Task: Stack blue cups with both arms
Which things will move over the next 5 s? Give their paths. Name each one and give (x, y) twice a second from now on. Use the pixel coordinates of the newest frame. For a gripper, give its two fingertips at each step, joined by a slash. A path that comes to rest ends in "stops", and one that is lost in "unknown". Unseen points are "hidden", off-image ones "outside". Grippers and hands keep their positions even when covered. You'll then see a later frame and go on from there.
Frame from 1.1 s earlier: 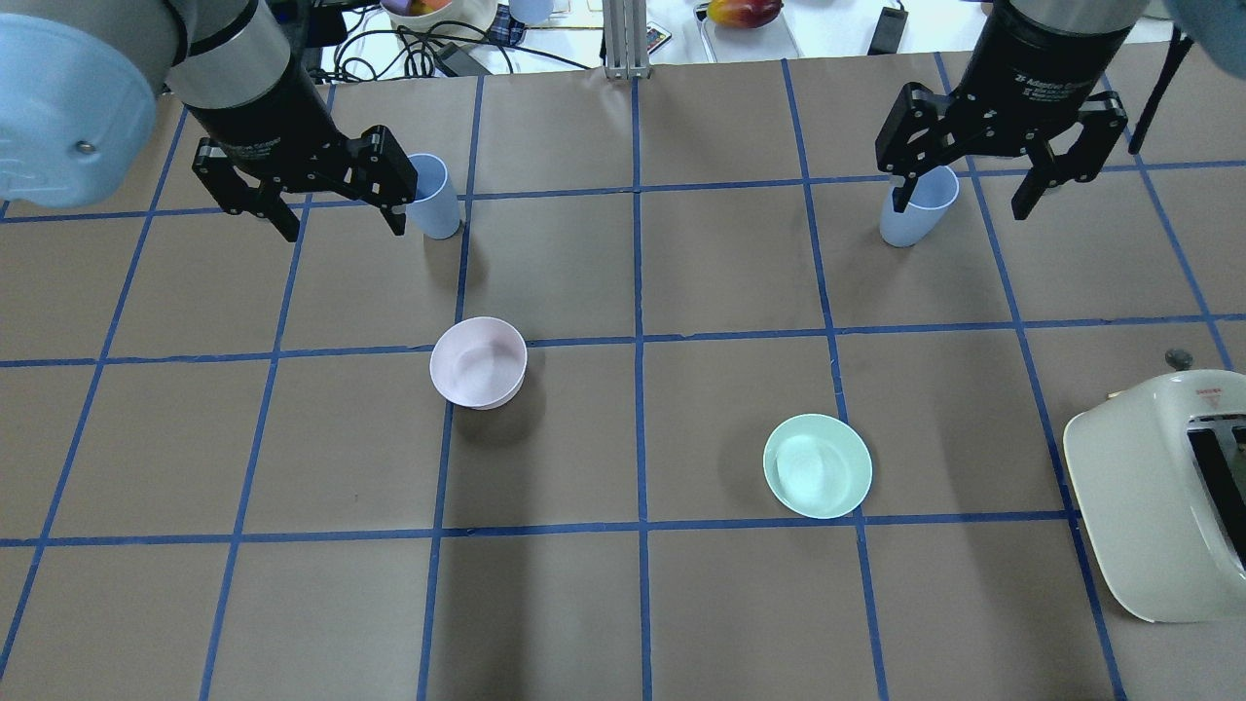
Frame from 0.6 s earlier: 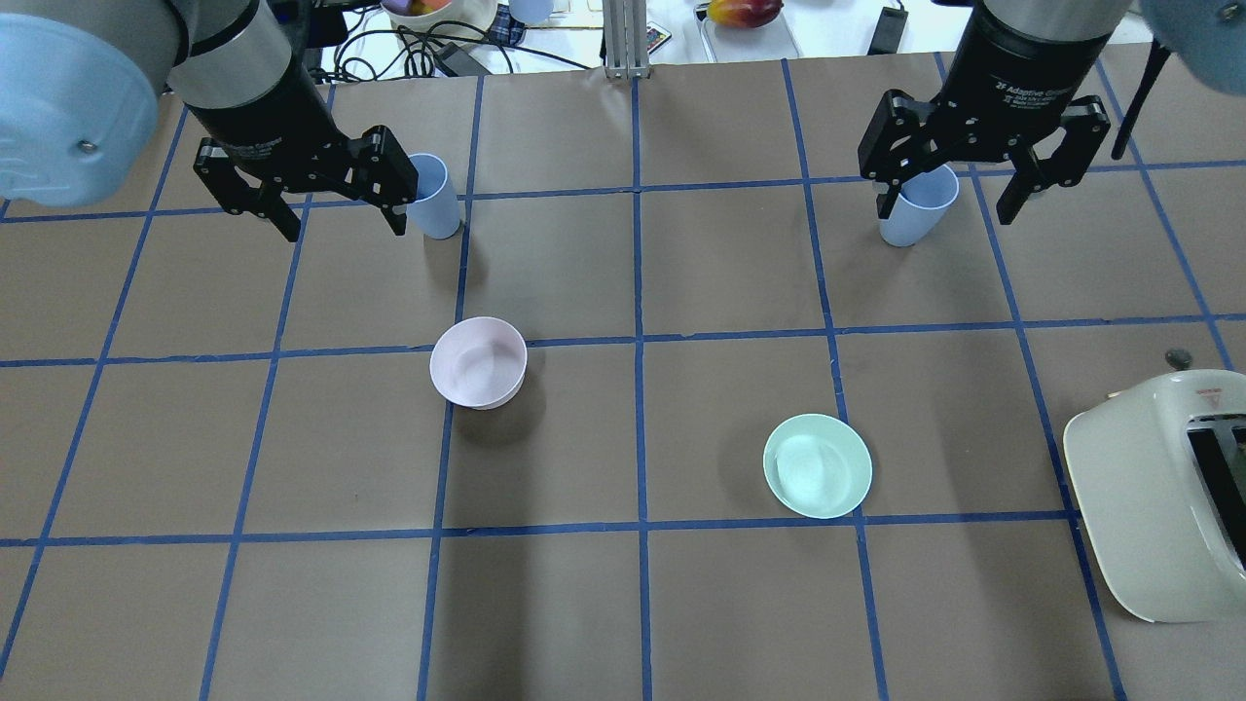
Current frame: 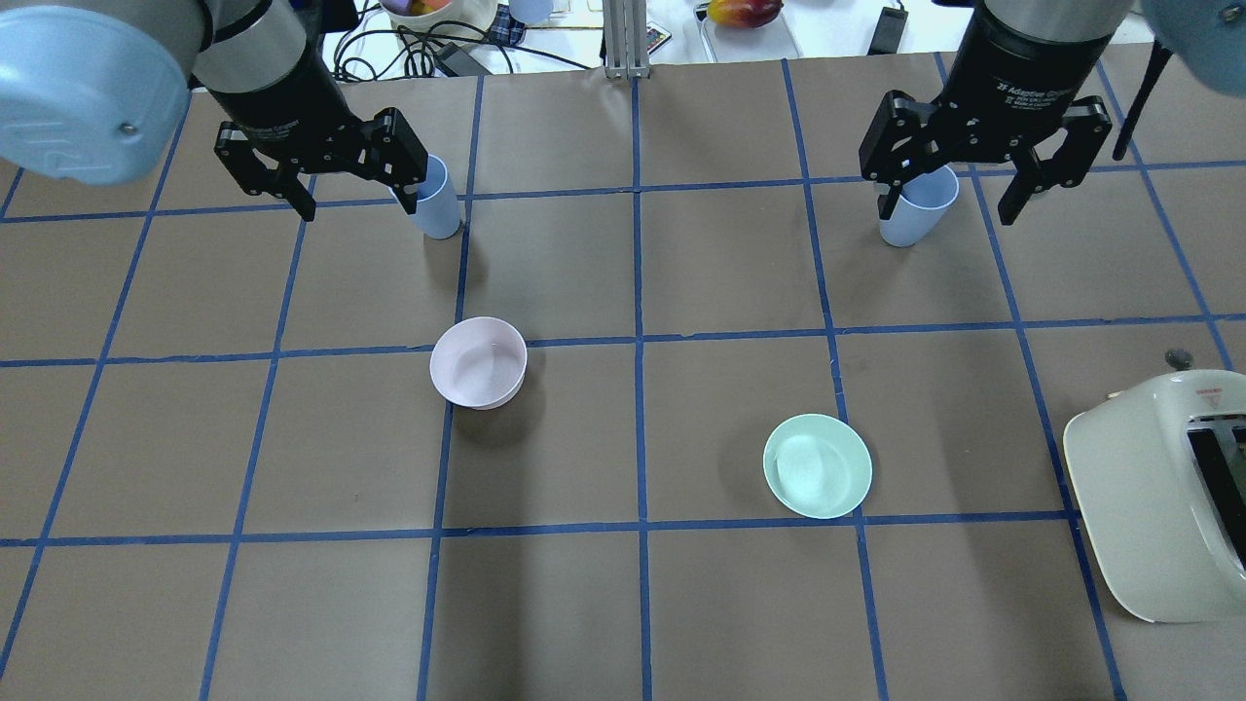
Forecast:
blue cup: (426, 197) (426, 197) (427, 197) (457, 196) (488, 195) (576, 250) (615, 288) (617, 308) (620, 324) (631, 318) (631, 317)
blue cup: (917, 203) (917, 203) (917, 203) (917, 203) (917, 203) (917, 203) (917, 203) (917, 203) (917, 201) (921, 191) (885, 187)
robot's left gripper: (319, 212)/(411, 204) (380, 177)/(455, 172) (413, 172)/(478, 172) (442, 191)/(470, 191) (497, 178)/(500, 178) (617, 224)/(620, 224) (646, 301)/(649, 300) (646, 310)/(649, 310) (648, 305)/(651, 304) (638, 297)/(663, 295) (532, 239)/(612, 228)
robot's right gripper: (886, 212)/(997, 218) (888, 218)/(998, 223) (896, 221)/(1006, 225) (925, 200)/(1035, 208) (970, 142)/(1065, 150) (944, 155)/(1024, 155) (929, 177)/(1001, 175) (919, 199)/(987, 196) (936, 204)/(959, 203) (949, 188)/(953, 188) (910, 184)/(914, 185)

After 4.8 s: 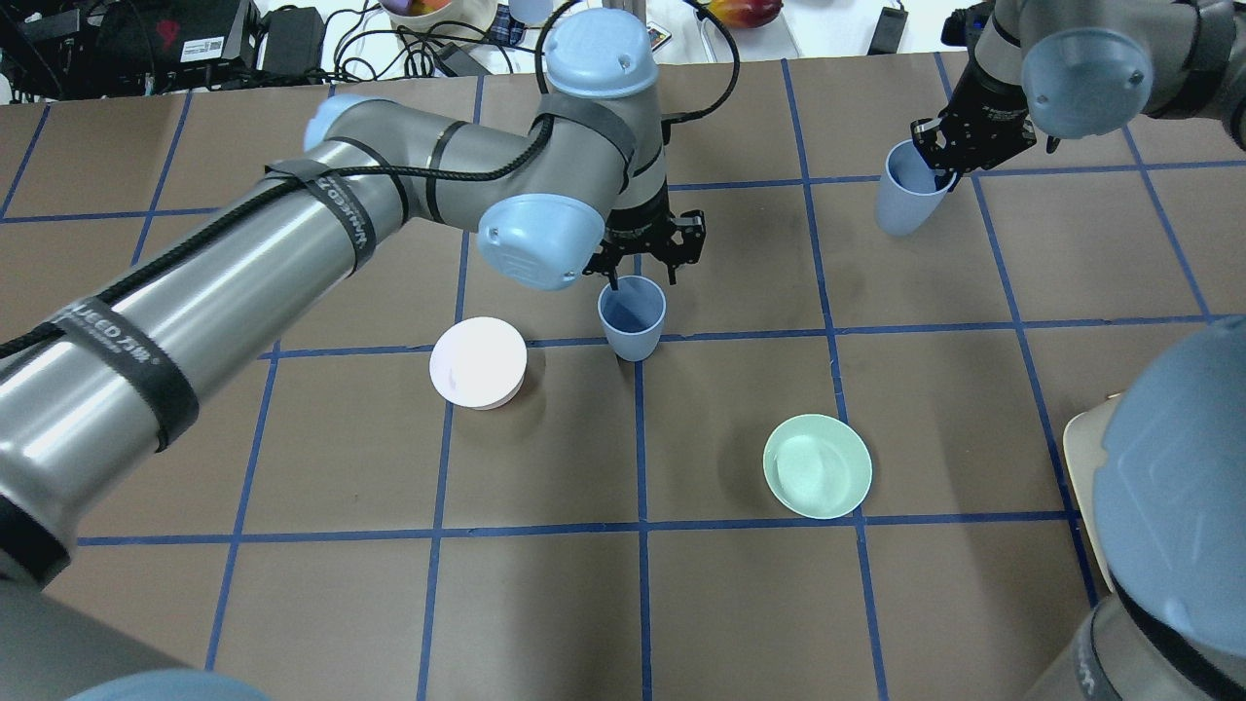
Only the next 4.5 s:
blue cup: (911, 187) (837, 194) (697, 236) (642, 268) (621, 292) (637, 300) stops
robot's left gripper: (601, 270)/(659, 263) (436, 206)/(524, 195) (339, 210)/(432, 203) (319, 215)/(412, 206) stops
robot's right gripper: (938, 184)/(942, 184) (854, 196)/(859, 196) (735, 239)/(739, 239) (667, 276)/(671, 277) (656, 294)/(660, 294) (649, 289)/(673, 293) (641, 241)/(719, 257) (760, 166)/(849, 177) (868, 164)/(969, 172) (893, 179)/(998, 185)

